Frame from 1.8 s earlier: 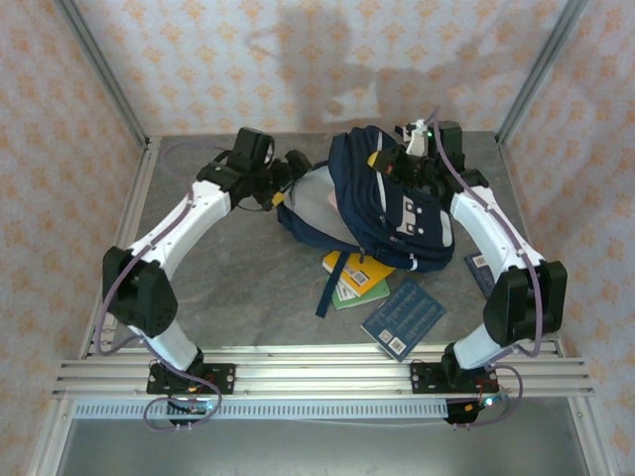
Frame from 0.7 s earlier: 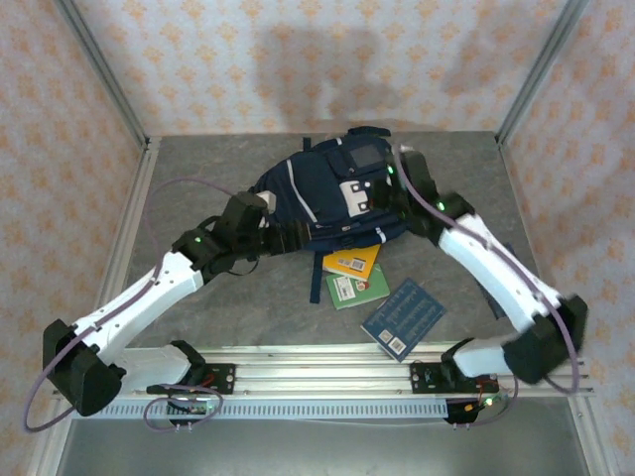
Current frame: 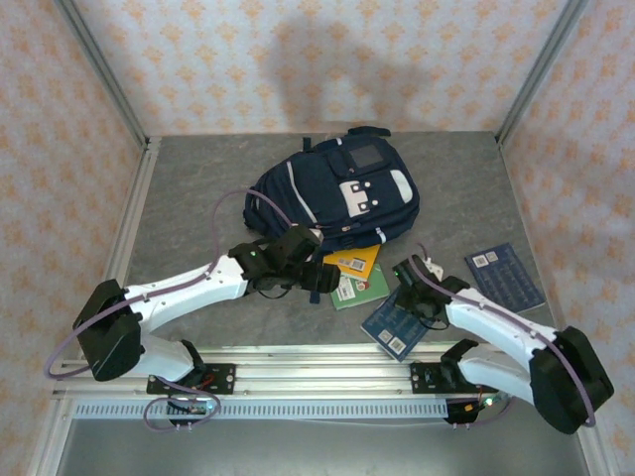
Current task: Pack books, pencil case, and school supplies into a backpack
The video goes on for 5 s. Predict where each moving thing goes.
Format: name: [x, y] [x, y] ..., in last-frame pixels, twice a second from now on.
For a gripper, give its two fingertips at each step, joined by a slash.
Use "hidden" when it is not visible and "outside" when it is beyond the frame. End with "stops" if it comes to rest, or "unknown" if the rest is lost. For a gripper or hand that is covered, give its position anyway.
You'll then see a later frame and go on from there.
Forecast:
blue book: [403, 319] [370, 292] [371, 289] [374, 289] [373, 288] [369, 286] [364, 284] [373, 274] [377, 234] [358, 202] [343, 195]
green book: [358, 287] [317, 281] [317, 282] [319, 283] [318, 282] [316, 281] stops
yellow book: [354, 250] [332, 247] stops
robot's left gripper: [309, 275]/[339, 284] [306, 278]/[335, 286] [326, 296]/[345, 301] [333, 296]/[349, 300] [332, 295]/[348, 299] [326, 294]/[341, 298] [326, 294]/[340, 298] [320, 287]/[337, 292] [315, 261]/[341, 254] [325, 228]/[338, 215] [329, 210]/[331, 207]
robot's right gripper: [400, 304]/[400, 304] [352, 275]/[353, 275] [374, 274]/[392, 277] [375, 288]/[392, 292] [371, 285]/[386, 289] [368, 283]/[381, 288] [356, 284]/[365, 288] [367, 288]/[369, 289] [374, 246]/[375, 247] [345, 210]/[345, 211] [334, 208]/[334, 209]

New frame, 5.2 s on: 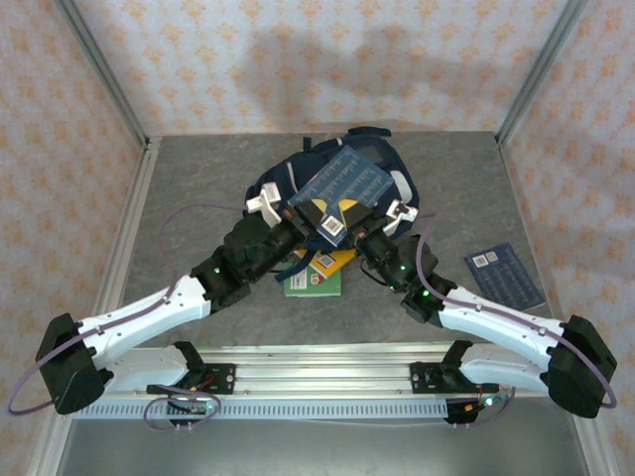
blue book: [341, 194] [273, 197] [227, 221] [208, 230] [210, 231] [223, 228] [262, 210] [302, 192] hidden hidden hidden
robot's left gripper: [328, 208]/[329, 207] [259, 207]/[260, 206] [212, 234]/[215, 233] [208, 237]/[210, 236] [207, 238]/[210, 236] [216, 236]/[218, 235] [255, 222]/[258, 221] [295, 199]/[297, 198] [322, 178]/[324, 177] [352, 190]/[359, 183] [313, 174]/[327, 160]
robot's right gripper: [333, 208]/[334, 209] [337, 185]/[355, 190] [289, 188]/[316, 180] [267, 204]/[291, 191] [282, 206]/[283, 206] [298, 183]/[298, 183] [328, 172]/[328, 172] [343, 148]/[343, 148] [342, 150]/[342, 150] [338, 158]/[338, 158] [348, 159]/[348, 159]

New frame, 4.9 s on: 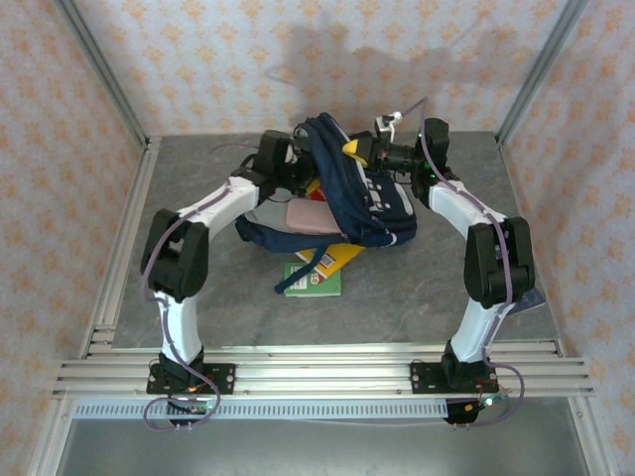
navy backpack: [331, 190] [364, 184] [350, 191] [341, 195] [341, 195] [341, 195] [341, 195] [341, 195] [337, 194] stops
dark indigo book: [505, 281] [505, 281] [505, 281] [505, 281] [505, 280] [497, 278] [461, 271] [428, 266] [399, 273] [371, 281] [365, 283]
green book: [313, 280] [313, 280] [313, 280] [313, 280] [313, 280] [313, 280] [313, 280] [312, 280] [304, 280] [297, 280] [296, 280]
yellow book: [330, 247] [330, 247] [330, 247] [330, 247] [330, 247] [330, 247] [330, 247] [330, 247] hidden hidden [314, 243]
robot's left gripper: [325, 181]/[339, 167] [286, 193]/[302, 180] [265, 225]/[282, 214] [272, 239]/[290, 232] [296, 260]/[316, 259] [301, 264]/[321, 264] [305, 257]/[325, 256] [302, 255]/[323, 255] [307, 262]/[326, 261] [326, 284]/[336, 285] [340, 299]/[344, 300]
robot's right gripper: [345, 159]/[345, 159] [354, 149]/[354, 149] [307, 178]/[307, 178] [330, 179]/[347, 175] [465, 228]/[487, 248] [474, 242]/[490, 266] [449, 217]/[462, 240] [400, 244]/[414, 263] [342, 264]/[360, 274] [352, 264]/[366, 265] [370, 279]/[391, 281]

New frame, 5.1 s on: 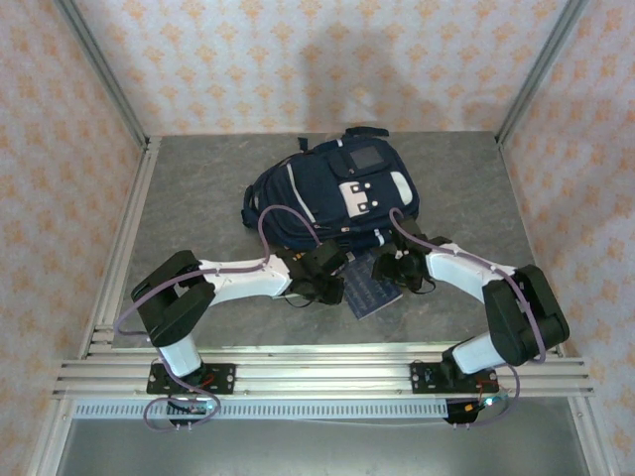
dark indigo book: [365, 283] [353, 289] [348, 286] [341, 284] [342, 285] [345, 285] [347, 283] [362, 235] [351, 209] [344, 201] [348, 204]
robot's left gripper: [340, 299]/[344, 301] [330, 297]/[333, 297] [328, 297]/[330, 297] [327, 296]/[329, 297] [323, 298]/[324, 298] [323, 298]/[324, 298] [315, 289]/[318, 290] [296, 256]/[320, 252] [307, 233]/[318, 221] [323, 227]/[330, 220] [339, 219]/[339, 219]
robot's right gripper: [369, 280]/[389, 281] [352, 300]/[368, 299] [349, 301]/[363, 303] [337, 286]/[350, 291] [333, 286]/[348, 290] [328, 278]/[341, 277] [342, 280]/[343, 280] [365, 235]/[367, 236] [355, 209]/[356, 210] stops

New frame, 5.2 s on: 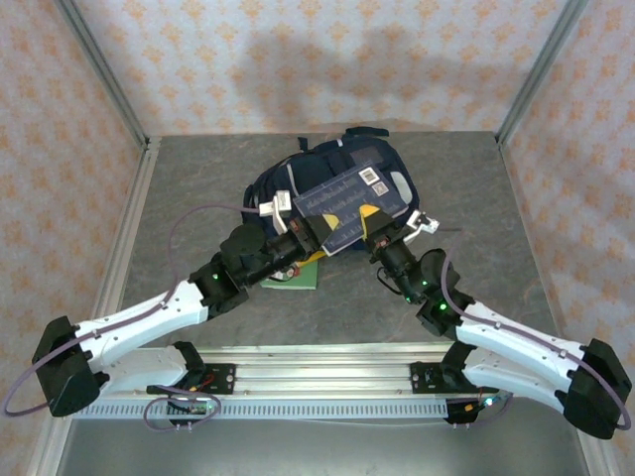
dark indigo book: [350, 206] [282, 202] [231, 229] [230, 236] [228, 243] [225, 233] [246, 219] [271, 203] [286, 182] [293, 171] hidden
robot's left gripper: [339, 225]/[340, 224] [278, 218]/[279, 217] [234, 245]/[237, 244] [231, 256]/[233, 256] [231, 258]/[234, 257] [233, 244]/[236, 244] [250, 227]/[252, 226] [268, 210]/[270, 209] [293, 191]/[295, 189] [312, 168]/[314, 167] [355, 179]/[356, 178]
robot's right gripper: [354, 213]/[354, 214] [354, 222]/[368, 227] [304, 208]/[333, 198] [275, 208]/[302, 191] [280, 209]/[285, 205] [291, 194]/[291, 194] [312, 178]/[312, 178] [335, 161]/[335, 161] [336, 157]/[336, 157] [336, 155]/[336, 155] [335, 151]/[335, 151]

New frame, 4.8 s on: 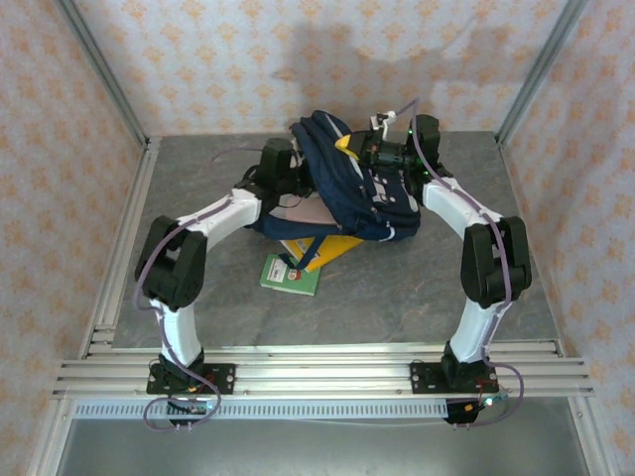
navy backpack: [337, 183] [337, 181] [351, 180] [353, 183] [355, 186] stops
green book: [291, 275] [291, 275] [291, 275] [291, 275] [291, 275] [291, 275] [293, 276] [301, 279] [302, 280] [304, 280] [313, 285]
robot's left gripper: [338, 173]/[339, 172] [349, 189]/[365, 177] [327, 176]/[344, 165] [296, 202]/[314, 191] [270, 231]/[290, 223] [270, 255]/[287, 248] [274, 264]/[289, 259] [284, 269]/[298, 266] [284, 270]/[298, 267] [286, 271]/[300, 269] [295, 276]/[308, 275]
robot's right gripper: [336, 153]/[336, 153] [336, 151]/[336, 151] [353, 147]/[353, 147] [336, 154]/[336, 154] [329, 161]/[340, 162] [334, 203]/[344, 203] [327, 273]/[335, 275] [319, 277]/[326, 282] [320, 278]/[327, 283] [327, 287]/[337, 289] [324, 285]/[334, 289]

